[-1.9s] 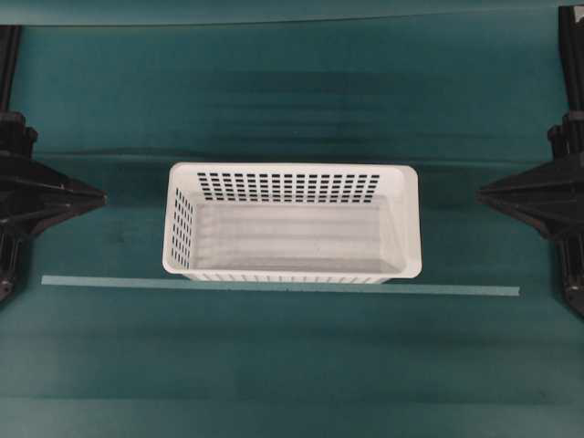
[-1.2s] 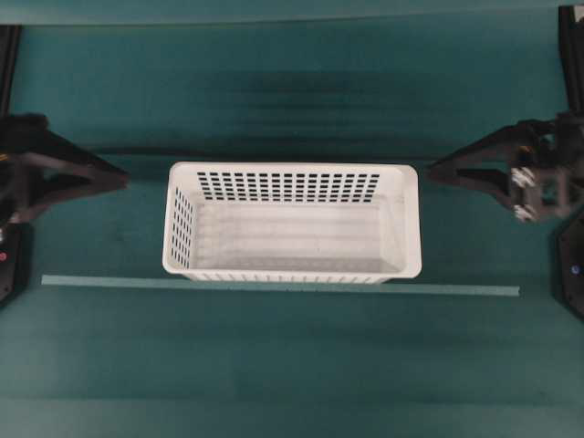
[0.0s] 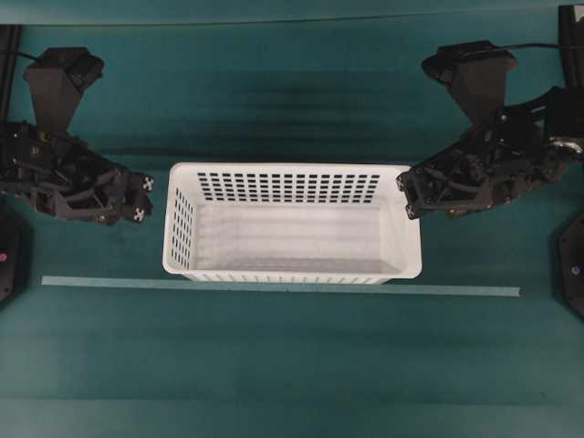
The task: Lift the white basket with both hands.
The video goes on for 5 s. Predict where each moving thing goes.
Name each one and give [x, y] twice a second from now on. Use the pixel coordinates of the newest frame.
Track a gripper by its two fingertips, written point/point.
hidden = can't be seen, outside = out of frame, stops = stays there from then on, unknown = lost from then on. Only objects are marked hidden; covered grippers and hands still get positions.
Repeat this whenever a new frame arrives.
white plastic basket: [292, 222] [292, 222] [292, 222] [292, 222] [289, 222] [287, 223] [286, 216] [290, 190] [305, 169] [315, 138] [312, 112]
robot's left gripper: [157, 206]/[161, 207] [138, 209]/[192, 214] [155, 225]/[209, 225] [167, 231]/[220, 232] [181, 233]/[215, 233] [193, 235]/[201, 235] [191, 229]/[199, 229] [174, 200]/[183, 200] [168, 177]/[177, 176] [165, 148]/[173, 146] [145, 110]/[152, 106]
robot's right gripper: [423, 204]/[431, 202] [390, 210]/[449, 206] [366, 219]/[423, 222] [357, 233]/[413, 233] [363, 235]/[407, 237] [375, 239]/[387, 240] [375, 234]/[387, 235] [394, 216]/[408, 218] [419, 195]/[434, 198] [433, 165]/[448, 169] [442, 143]/[455, 149]

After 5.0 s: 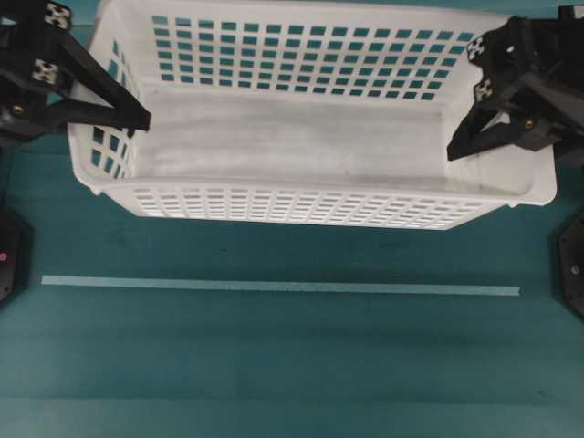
white plastic basket: [312, 112] [312, 113] [312, 114] [330, 113] [326, 135] [309, 169] [299, 187] [291, 206] [293, 219] [293, 228] [293, 228]
robot's left gripper: [146, 110]/[153, 106] [139, 114]/[145, 109] [151, 108]/[158, 104] [187, 115]/[195, 111] [186, 138]/[195, 136] [191, 175]/[200, 175] [195, 196]/[201, 196] [184, 210]/[189, 210] [190, 222]/[194, 222] [189, 236]/[194, 236] [188, 235]/[193, 235]
robot's right gripper: [441, 144]/[455, 149] [440, 150]/[453, 158] [442, 140]/[455, 148] [455, 147]/[470, 153] [445, 169]/[459, 172] [405, 205]/[418, 205] [391, 218]/[404, 218] [380, 237]/[392, 237] [384, 249]/[396, 249] [381, 254]/[393, 254] [380, 255]/[392, 254]

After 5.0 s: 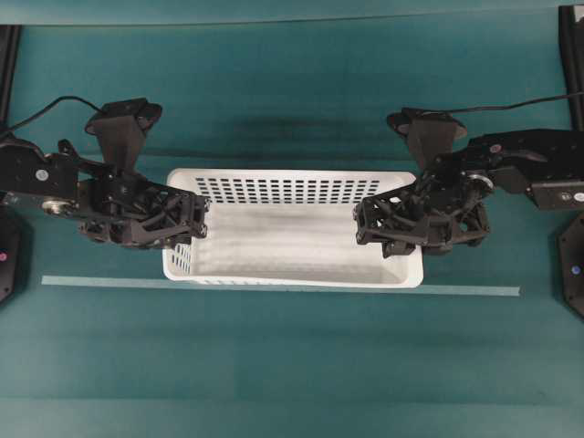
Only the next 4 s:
robot's left gripper: [188, 235]/[193, 235] [180, 237]/[212, 237] [171, 236]/[221, 238] [158, 223]/[207, 226] [115, 193]/[150, 202] [80, 151]/[85, 179] [71, 139]/[59, 196] [48, 116]/[22, 205] [48, 116]/[22, 206]
robot's right gripper: [380, 255]/[392, 254] [368, 253]/[397, 252] [351, 240]/[404, 240] [365, 226]/[419, 228] [392, 177]/[438, 173] [440, 164]/[449, 132] [494, 163]/[491, 97] [570, 177]/[552, 84] [564, 182]/[548, 90]

